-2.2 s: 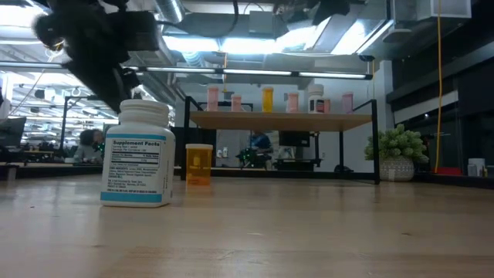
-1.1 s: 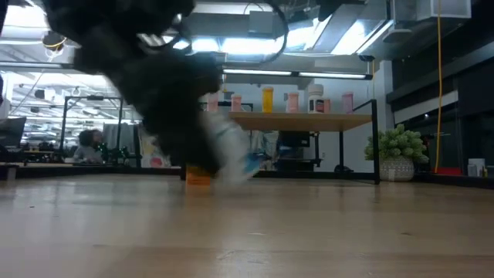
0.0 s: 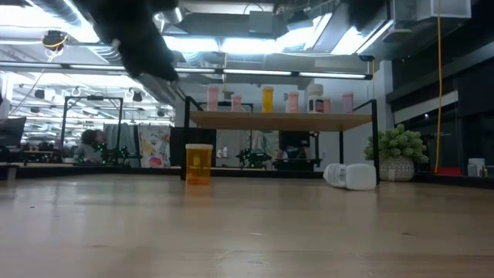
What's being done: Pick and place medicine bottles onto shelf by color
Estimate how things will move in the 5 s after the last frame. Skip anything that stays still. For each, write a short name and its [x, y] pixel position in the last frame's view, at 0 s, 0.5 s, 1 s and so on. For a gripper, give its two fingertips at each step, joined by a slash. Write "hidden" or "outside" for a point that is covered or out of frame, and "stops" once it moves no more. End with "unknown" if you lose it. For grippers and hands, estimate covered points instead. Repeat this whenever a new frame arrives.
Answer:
white melatonin bottle with blue label: [350, 177] [350, 177] [354, 177] [358, 177] [361, 176] [347, 163] [316, 101] [324, 47] [308, 84] [292, 122] [279, 153]
robot's left gripper: [175, 80]/[171, 65] [158, 67]/[154, 54] [158, 72]/[154, 61] [158, 72]/[155, 61] [158, 72]/[155, 61] [158, 72]/[155, 61] [157, 74]/[153, 63] stops
robot's right gripper: [351, 27]/[360, 35] [331, 136]/[351, 134] [315, 156]/[335, 157] [326, 175]/[345, 175] [329, 181]/[346, 180] [314, 166]/[326, 166] [286, 88]/[299, 89] [308, 22]/[323, 26] [292, 52]/[308, 54] [264, 100]/[283, 102] [265, 131]/[284, 133]

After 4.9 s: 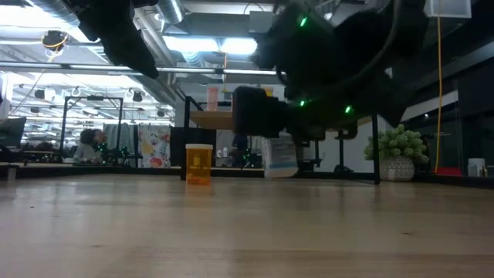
white melatonin bottle with blue label: [279, 152] [279, 159] [286, 168] [284, 171] [284, 171] [284, 171] [283, 171] [283, 171] [271, 163] [282, 157] [299, 152]
robot's left gripper: [157, 75]/[153, 66] [157, 75]/[153, 66] [157, 76]/[153, 66] [155, 77]/[151, 68] [152, 80]/[148, 71] [150, 81]/[146, 73] stops
robot's right gripper: [264, 127]/[283, 128] [267, 136]/[286, 139] [259, 146]/[283, 148] [238, 133]/[262, 135] [251, 140]/[272, 142] [264, 148]/[285, 149] [266, 159]/[287, 159] [268, 163]/[289, 162] [264, 167]/[279, 164] [249, 124]/[265, 124] [284, 141]/[300, 142]

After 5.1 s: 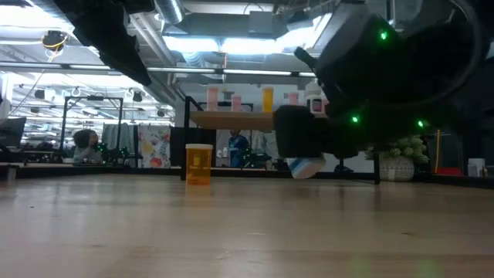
white melatonin bottle with blue label: [303, 151] [306, 157] [309, 164] [310, 169] stops
robot's right gripper: [290, 145]/[306, 145] [302, 157]/[318, 156] [296, 168]/[317, 167] [293, 171]/[318, 169] [282, 158]/[303, 157] [286, 147]/[305, 145] [281, 101]/[297, 110] [308, 131]/[333, 143] [312, 162]/[338, 167] [306, 175]/[333, 178] [310, 180]/[328, 183]

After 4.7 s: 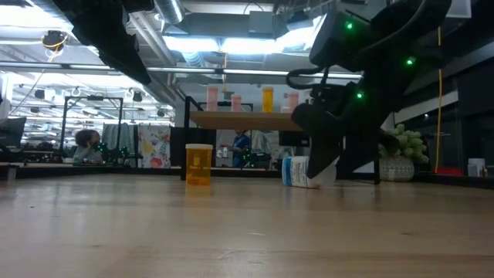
white melatonin bottle with blue label: [309, 171] [309, 171] [315, 147] [378, 148] [441, 149] [482, 151] [492, 159] [492, 163] stops
robot's right gripper: [307, 176]/[330, 178] [311, 180]/[327, 182] [326, 149]/[341, 151] [388, 101]/[399, 113] [475, 112]/[486, 121] outside outside outside [492, 73]/outside [435, 28]/[432, 42] outside

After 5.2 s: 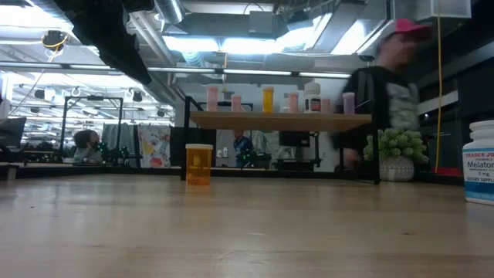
robot's left gripper: [149, 81]/[144, 73] [173, 77]/[173, 66] [191, 129]/[197, 129] [189, 137]/[203, 134] [193, 137]/[207, 132] [193, 138]/[207, 134] [194, 140]/[207, 136] [194, 140]/[207, 137] [190, 155]/[202, 154] [192, 157]/[204, 156] [197, 153]/[208, 152]
robot's right gripper: outside [430, 19]/[447, 45] [380, 3]/[397, 18] [366, 14]/[385, 25] [363, 18]/[382, 27] [366, 23]/[386, 31] [369, 26]/[388, 34] [369, 26]/[388, 34] stops

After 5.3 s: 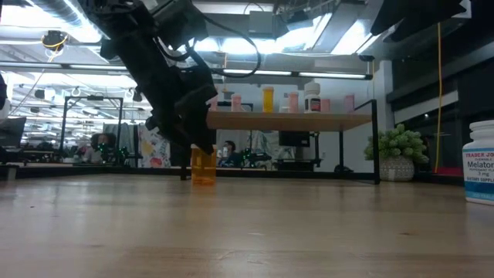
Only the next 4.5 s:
orange pill bottle with white cap: [204, 164] [232, 103] [235, 72] [234, 78] [233, 87] [233, 95] stops
robot's left gripper: [197, 153]/[208, 152] [223, 98]/[233, 89] [230, 64]/[240, 58] [228, 72]/[237, 67] [228, 87]/[237, 84] [228, 88]/[237, 84] [229, 88]/[237, 85] [229, 87]/[239, 83] [235, 69]/[246, 64] [217, 13]/outside
robot's right gripper: [376, 34]/[395, 40] [376, 34]/[396, 41] [376, 34]/[396, 41] [376, 34]/[396, 41] [376, 35]/[395, 40] [377, 35]/[396, 41] [378, 37]/[397, 42] [379, 37]/[398, 43] [382, 40]/[401, 45] [478, 64]/outside

